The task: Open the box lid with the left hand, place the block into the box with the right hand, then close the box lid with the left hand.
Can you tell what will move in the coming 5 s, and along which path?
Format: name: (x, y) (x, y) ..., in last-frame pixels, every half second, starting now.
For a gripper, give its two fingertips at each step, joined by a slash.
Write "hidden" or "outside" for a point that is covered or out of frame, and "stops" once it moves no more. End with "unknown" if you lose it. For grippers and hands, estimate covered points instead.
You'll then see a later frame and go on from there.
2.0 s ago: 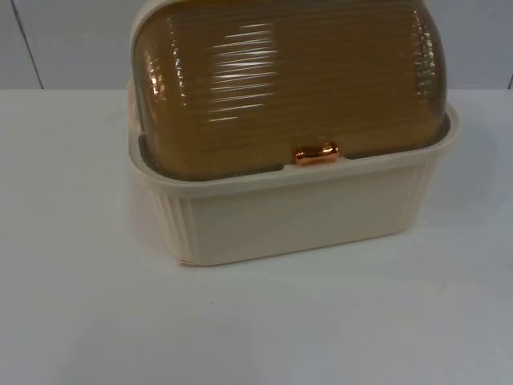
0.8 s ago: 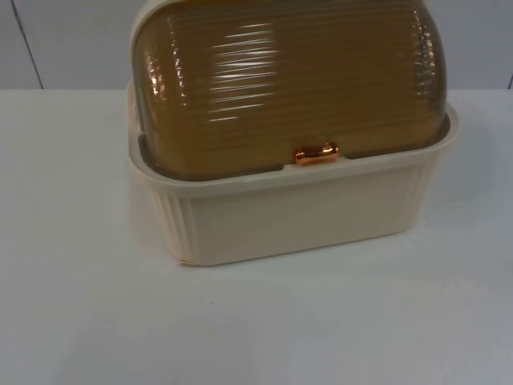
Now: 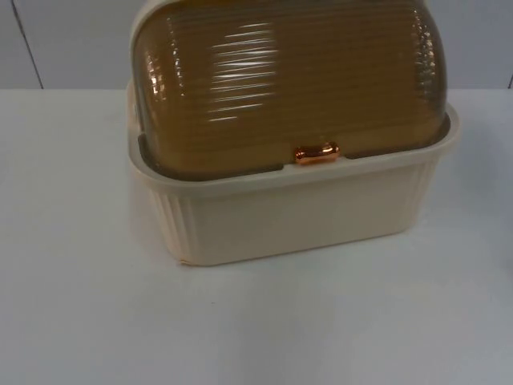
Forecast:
left gripper: outside outside outside (256, 106)/(237, 6) (303, 201)/(302, 47) (343, 210)/(344, 87) (377, 160)/(370, 124) (322, 162)/(318, 140) (323, 164)/(319, 142) (324, 167)/(320, 144) (323, 151)/(320, 130)

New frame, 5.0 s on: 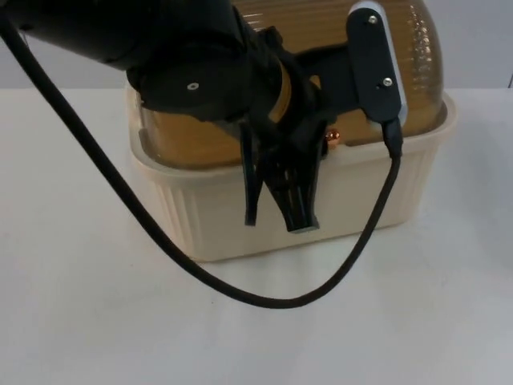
translucent amber box lid: (289, 75) (289, 73) (287, 61) (284, 50) (278, 35) (273, 25) (273, 14) (269, 11) (269, 14) stops
cream plastic box: (289, 139) (289, 139) (288, 133) (287, 131) (283, 125) (275, 127) (276, 133) stops
left gripper: (323, 151)/(320, 130) (314, 148)/(312, 127) (311, 130)/(310, 110) (309, 112)/(307, 93) (303, 91)/(301, 72) (290, 79)/(289, 61) (268, 57)/(267, 42) (261, 0)/(258, 0) (252, 0)/(248, 0) outside outside

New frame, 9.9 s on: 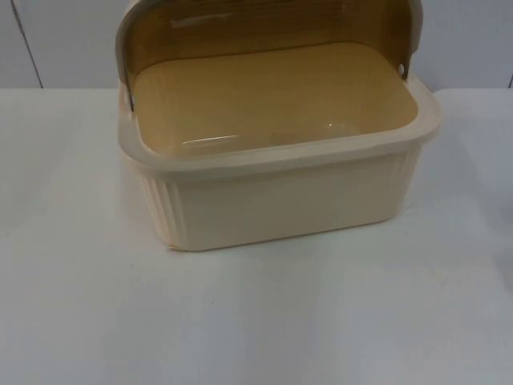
red block: hidden hidden hidden hidden hidden (295, 38) (299, 54) (307, 80) (301, 113) (277, 156) (277, 156)
right gripper: outside outside outside outside outside (277, 36)/(305, 38) (282, 51)/(309, 55) (289, 76)/(317, 82) (290, 98)/(324, 99) (283, 114)/(331, 103) outside

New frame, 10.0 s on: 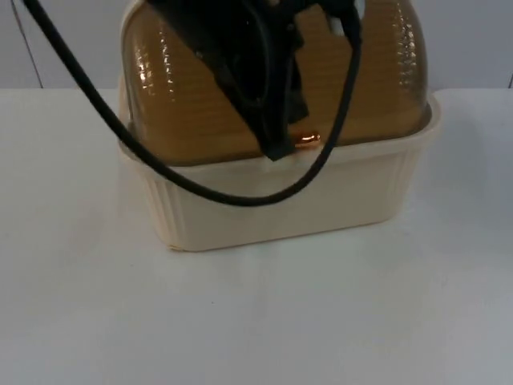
left gripper: (302, 111)/(295, 88) (353, 0)/(343, 0) outside outside outside outside outside outside outside outside outside

